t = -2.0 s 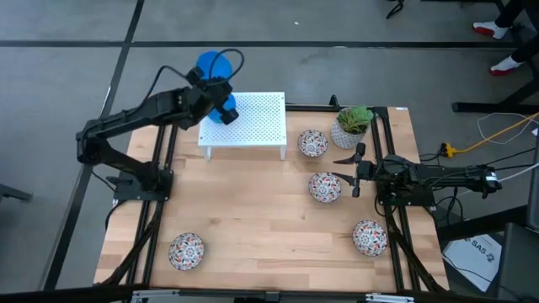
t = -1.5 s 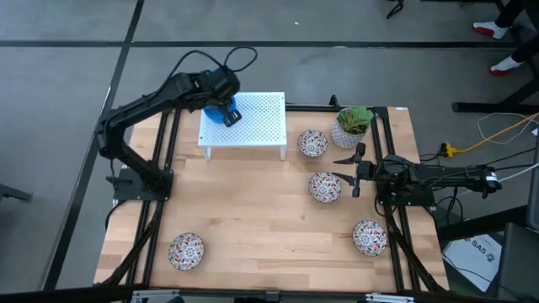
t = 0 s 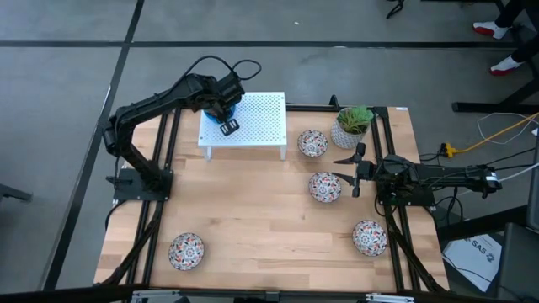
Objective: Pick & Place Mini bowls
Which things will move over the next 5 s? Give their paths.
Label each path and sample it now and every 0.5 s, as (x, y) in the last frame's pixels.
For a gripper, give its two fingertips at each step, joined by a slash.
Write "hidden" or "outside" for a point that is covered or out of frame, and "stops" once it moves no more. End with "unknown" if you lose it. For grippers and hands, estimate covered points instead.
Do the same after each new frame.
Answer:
robot's left gripper: (225, 111)/(227, 114) (229, 110)/(233, 117) (234, 116)/(235, 118) (244, 173)/(244, 173) (229, 218)/(229, 218) (207, 246)/(208, 247) (198, 256)/(202, 262) (192, 267)/(195, 275) (189, 268)/(191, 275) (188, 269)/(191, 276) (186, 266)/(188, 271)

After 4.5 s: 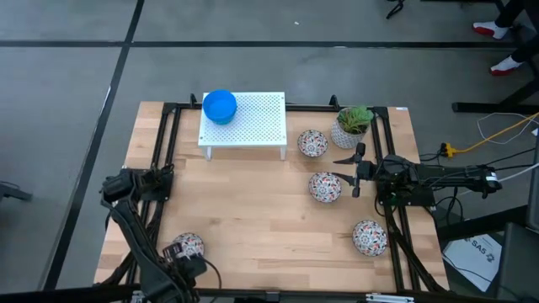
floral patterned bowl: (186, 251) (189, 249) (192, 247) (208, 231) (224, 217) (236, 206) (252, 190) (268, 166) (270, 141) hidden hidden
robot's left gripper: (188, 269)/(191, 276) (186, 266)/(188, 271) (190, 265)/(190, 265) (211, 249)/(211, 249) (222, 235)/(222, 235) (230, 223)/(230, 223) (242, 206)/(242, 206) (258, 182)/(258, 182) (262, 156)/(262, 156) (254, 132)/(254, 132) (254, 126)/(254, 127)

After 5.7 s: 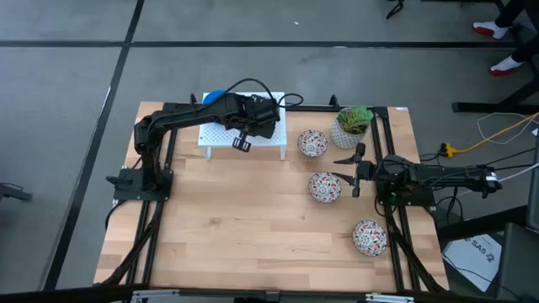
robot's left gripper: (256, 126)/(256, 126) (256, 127)/(256, 127) (254, 125)/(253, 126) (255, 124)/(254, 126) (254, 119)/(253, 124) (253, 147)/(252, 152) (246, 190)/(244, 194) (240, 191)/(239, 195) (229, 181)/(229, 186) (225, 175)/(225, 180) (222, 171)/(222, 175)

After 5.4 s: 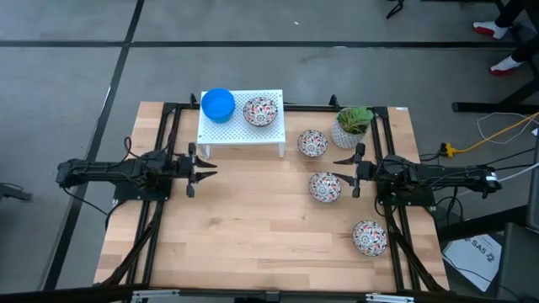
robot's right gripper: (332, 173)/(333, 163) (332, 173)/(333, 163) (332, 173)/(333, 163) (332, 178)/(332, 168) (339, 171)/(336, 163) (353, 165)/(348, 156) (323, 187)/(320, 180) (320, 215)/(322, 210) (344, 237)/(353, 234) (347, 245)/(356, 241) (347, 244)/(356, 239)

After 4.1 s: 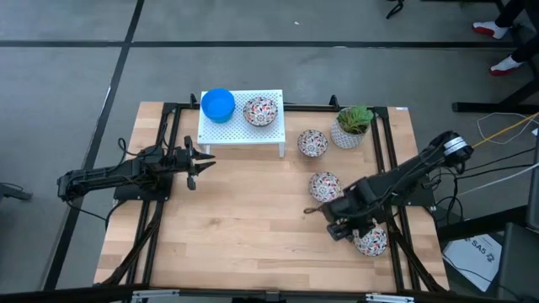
floral patterned bowl: (370, 237) (370, 237) (372, 237) (373, 233) hidden hidden hidden (285, 193) (283, 191) (282, 189) (281, 187)
robot's right gripper: (347, 242)/(357, 238) (346, 244)/(355, 239) (350, 243)/(357, 239) (355, 240)/(357, 240) (343, 243)/(344, 242) (303, 228)/(303, 227) (292, 212)/(293, 212) (288, 205)/(288, 205) (286, 202)/(286, 202) (291, 198)/(291, 198) (291, 199)/(290, 196)

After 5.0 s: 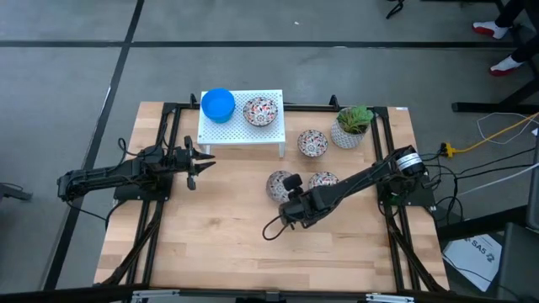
floral patterned bowl: (281, 187) (280, 186) (280, 185) (281, 185) (274, 192) (270, 191) (272, 180) (274, 169) (274, 149) (273, 116) (271, 80)
robot's right gripper: (291, 199)/(290, 196) (288, 200)/(286, 194) (286, 197)/(286, 196) (283, 201)/(283, 200) (277, 205)/(277, 205) (273, 205)/(273, 205) (275, 198)/(275, 197) (277, 187)/(277, 186) (280, 170)/(280, 169) (279, 135)/(279, 134) (276, 97)/(276, 96)

